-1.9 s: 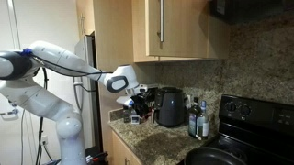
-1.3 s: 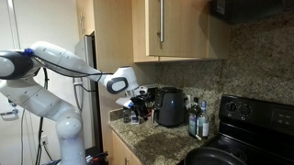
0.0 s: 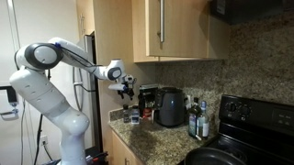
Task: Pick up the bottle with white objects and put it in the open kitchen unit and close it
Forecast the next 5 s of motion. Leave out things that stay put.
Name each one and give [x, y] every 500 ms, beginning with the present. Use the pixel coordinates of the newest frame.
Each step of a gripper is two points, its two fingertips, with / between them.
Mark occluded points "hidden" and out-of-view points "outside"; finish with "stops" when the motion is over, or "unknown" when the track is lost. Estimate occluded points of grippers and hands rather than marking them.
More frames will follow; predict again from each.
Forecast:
gripper: [132, 99]/[124, 98] [134, 100]/[127, 99] [138, 103]/[131, 101] [138, 105]/[131, 103] [140, 107]/[133, 106] [140, 108]/[133, 107] [138, 109]/[134, 108] [135, 105]/[132, 105] [132, 96]/[128, 94] [135, 100]/[130, 98] [135, 103]/[130, 100]

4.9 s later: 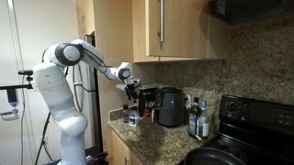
clear bottle with white contents: [134, 116] [134, 116] [134, 116] [134, 116] [134, 115] [134, 114] [129, 107] [125, 101] [126, 93] [128, 87] [129, 80]
gripper: [135, 102]/[130, 100] [136, 106]/[130, 104] [136, 108]/[131, 105] [137, 111]/[132, 108] [136, 111]/[133, 109] [137, 110]/[133, 108] [131, 102]/[127, 101] [126, 93]/[123, 92] [128, 89]/[126, 87] [127, 86]/[126, 84] [125, 69]/[127, 66]

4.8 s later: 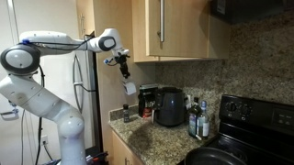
clear bottle with white contents: [129, 84] [130, 74] [133, 62] [138, 50] [140, 38] [142, 38] [145, 38] [148, 38] hidden hidden hidden
gripper: [127, 78]/[128, 75] [124, 66]/[125, 62] [130, 50]/[133, 46] [133, 43]/[136, 39] [134, 30]/[138, 24] [136, 31]/[142, 25] [137, 33]/[144, 28] [147, 32]/[153, 28] [149, 33]/[156, 28] [153, 31]/[160, 28] [155, 32]/[162, 30]

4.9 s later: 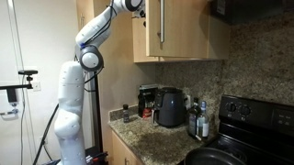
gripper: [155, 33]/[162, 30] [163, 28]/[170, 26] [169, 28]/[176, 26] [176, 32]/[183, 30] [169, 35]/[176, 33] [170, 36]/[179, 33] [167, 31]/[177, 27] [157, 36]/[168, 32] [154, 46]/[166, 44] [158, 68]/[169, 67] [156, 71]/[166, 69]

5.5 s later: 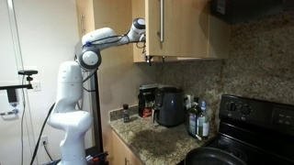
gripper: [151, 65]/[163, 62] [145, 57]/[158, 52] [140, 58]/[153, 52] [141, 52]/[152, 43] [127, 51]/[136, 39] [124, 44]/[132, 31] [111, 35]/[116, 20] [113, 22]/[118, 8] [114, 13]/outside outside outside

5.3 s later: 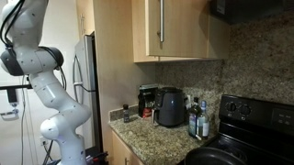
wooden cabinet door with metal handle: [177, 28] [177, 28] [177, 28] [174, 28] [171, 29] [172, 29] [173, 29] [175, 29] [178, 29] [180, 29] [181, 29]
gripper: outside outside outside [157, 12]/[164, 13] [153, 32]/[161, 32] [147, 43]/[155, 39] [145, 39]/[152, 34] [151, 40]/[160, 35] [156, 39]/[164, 34] [156, 37]/[163, 32] [154, 30]/[162, 23]

